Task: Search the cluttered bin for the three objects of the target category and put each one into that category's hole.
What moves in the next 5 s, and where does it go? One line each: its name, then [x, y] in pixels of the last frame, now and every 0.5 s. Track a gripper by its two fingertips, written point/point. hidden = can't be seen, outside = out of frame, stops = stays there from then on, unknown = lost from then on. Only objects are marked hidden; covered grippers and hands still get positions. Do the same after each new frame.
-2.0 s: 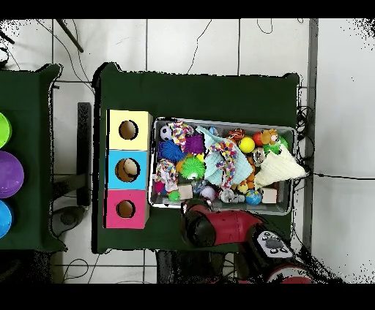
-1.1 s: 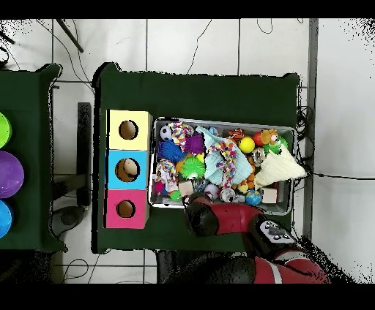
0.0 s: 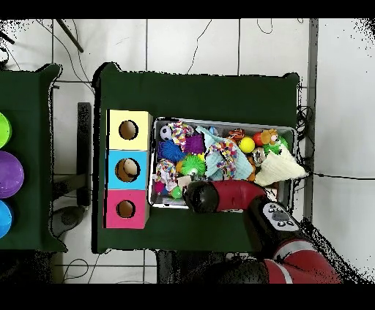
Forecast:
wooden cube: [184, 181] [184, 179] [188, 183] [190, 186] [190, 186] [190, 186] [190, 186] [190, 186] [190, 186] hidden hidden
gripper: [192, 189]/[202, 187] [195, 185]/[205, 182] [207, 175]/[218, 173] [210, 175]/[221, 173] [208, 176]/[214, 175] [209, 175]/[209, 174] [211, 171]/[212, 171] [213, 169]/[214, 169] [212, 170]/[212, 170] [199, 174]/[199, 174] [179, 176]/[179, 176]

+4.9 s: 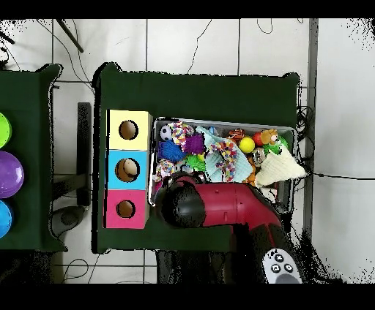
blue-grey patterned ball: hidden hidden [145, 194] [144, 196] [141, 197] [136, 195] [134, 188] [131, 179] [129, 170] [129, 164] [129, 163]
gripper: [188, 175]/[188, 175] [165, 184]/[165, 184] [149, 197]/[150, 197] [146, 201]/[147, 201] [145, 202]/[146, 202] [139, 201]/[140, 201] [135, 191]/[136, 191] [134, 182]/[135, 182] [134, 173]/[134, 173] [132, 167]/[132, 167] [132, 167]/[132, 167]

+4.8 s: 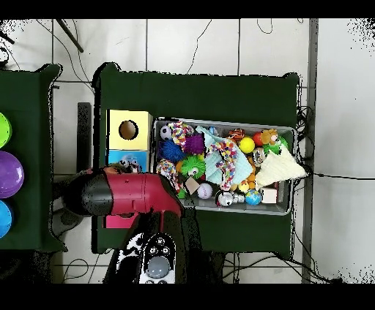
gripper: [132, 167]/[132, 166] [131, 167]/[132, 167] [130, 168]/[131, 168] [129, 170]/[130, 170] [129, 171]/[130, 171] [124, 171]/[136, 170] [126, 170]/[138, 169] [130, 168]/[142, 167] [138, 162]/[151, 161] [191, 148]/[204, 150] [235, 161]/[247, 164]

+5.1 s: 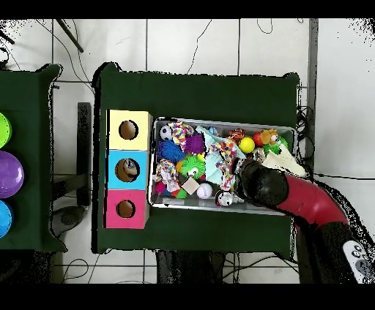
gripper: [241, 163]/[252, 166] [238, 156]/[249, 159] [227, 142]/[239, 144] [220, 116]/[232, 118] [218, 104]/[230, 105] [219, 104]/[231, 105] [220, 104]/[232, 105] [219, 105]/[231, 106] [213, 113]/[225, 113] [210, 115]/[222, 115] [208, 119]/[219, 118]

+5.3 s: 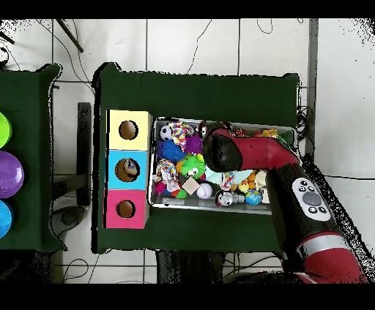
light blue patterned ball: hidden [213, 133] [213, 133] [213, 133] [213, 133] [212, 133] [211, 133] [209, 133] [208, 133] stops
gripper: [209, 122]/[221, 121] [232, 122]/[244, 122] [238, 124]/[251, 124] [225, 128]/[237, 127] [221, 134]/[233, 132] [219, 137]/[230, 136] [216, 137]/[227, 136] [212, 136]/[223, 134] [212, 136]/[223, 134] [212, 134]/[223, 133] [217, 131]/[217, 131]

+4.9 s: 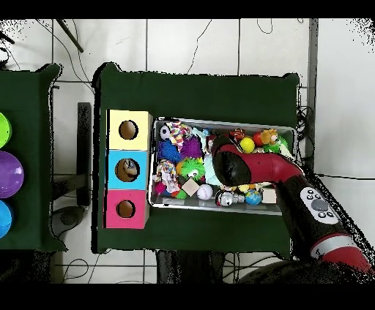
light blue patterned ball: [206, 134] [205, 134] [207, 133] [211, 132] [212, 134] [207, 137] [205, 139] [203, 140] [191, 146] [179, 157] [172, 168]
gripper: [218, 131]/[218, 131] [216, 131]/[217, 131] [219, 130]/[220, 129] [226, 128]/[227, 128] [227, 128]/[227, 128] [221, 131]/[221, 131] [219, 133]/[219, 133] [218, 134]/[218, 134] [205, 139]/[206, 138] [193, 152]/[193, 151] [183, 162]/[184, 162]

